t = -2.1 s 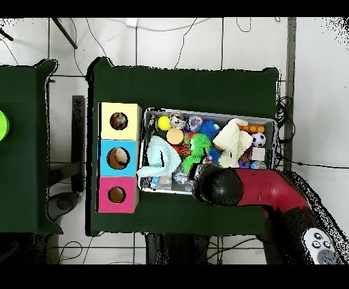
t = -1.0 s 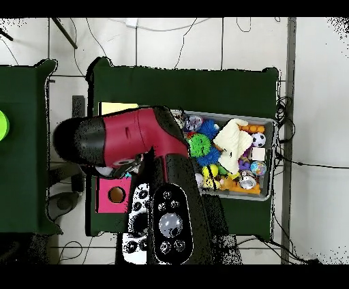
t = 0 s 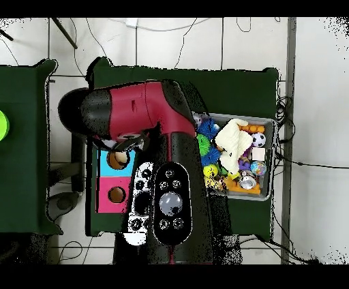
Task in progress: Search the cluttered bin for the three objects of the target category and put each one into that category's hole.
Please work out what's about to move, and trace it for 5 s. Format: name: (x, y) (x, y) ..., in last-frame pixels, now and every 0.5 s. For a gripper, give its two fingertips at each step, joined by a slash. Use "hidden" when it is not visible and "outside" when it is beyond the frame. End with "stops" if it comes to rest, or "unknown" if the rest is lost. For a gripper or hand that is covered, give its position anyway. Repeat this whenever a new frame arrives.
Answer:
gripper: (151, 139)/(151, 139) (153, 131)/(153, 131) (153, 130)/(153, 130) (155, 131)/(155, 131) (161, 130)/(161, 130) (173, 135)/(173, 135) (178, 137)/(178, 137) (180, 137)/(180, 137) (186, 136)/(186, 136) (186, 135)/(186, 135) (164, 133)/(164, 133)

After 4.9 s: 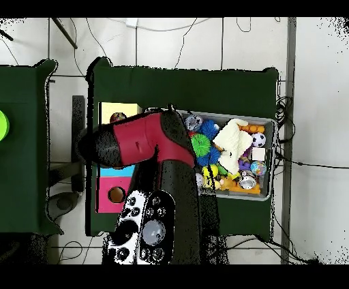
multicolored patterned toy: hidden (158, 129) (165, 135) (175, 139) (181, 140) hidden (179, 138) (175, 140) hidden hidden (175, 138)
gripper: (168, 132)/(168, 132) (155, 140)/(155, 140) (162, 143)/(162, 143) (169, 143)/(178, 148) (175, 140)/(184, 145) (192, 127)/(202, 132) (196, 134)/(205, 138) (183, 139)/(193, 143) (181, 131)/(191, 135) (183, 128)/(193, 133) (184, 139)/(194, 143)

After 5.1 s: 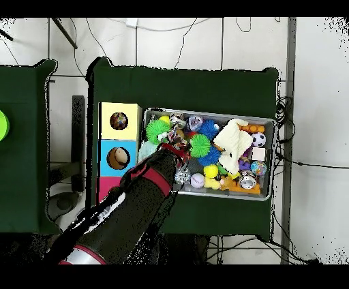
multicolored patterned toy: (175, 138) (172, 142) (174, 138) (177, 136) (182, 135) stops
gripper: (182, 142)/(191, 146) (173, 147)/(182, 151) (174, 144)/(183, 149) (179, 140)/(188, 145) (190, 138)/(198, 143) (196, 140)/(196, 140) (196, 139)/(196, 139) (190, 132)/(199, 137) (190, 126)/(199, 133) (194, 126)/(203, 135) (179, 130)/(187, 139)

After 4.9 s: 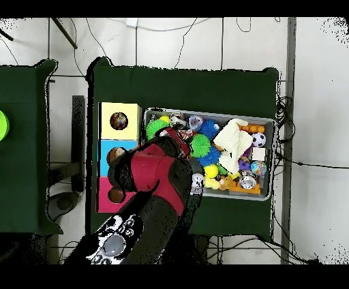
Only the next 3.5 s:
gripper: (185, 128)/(193, 138) (165, 135)/(174, 143) (168, 136)/(177, 144) (179, 133)/(188, 141) (181, 138)/(189, 145) (178, 145)/(187, 151) (179, 145)/(188, 151) (192, 133)/(201, 139)

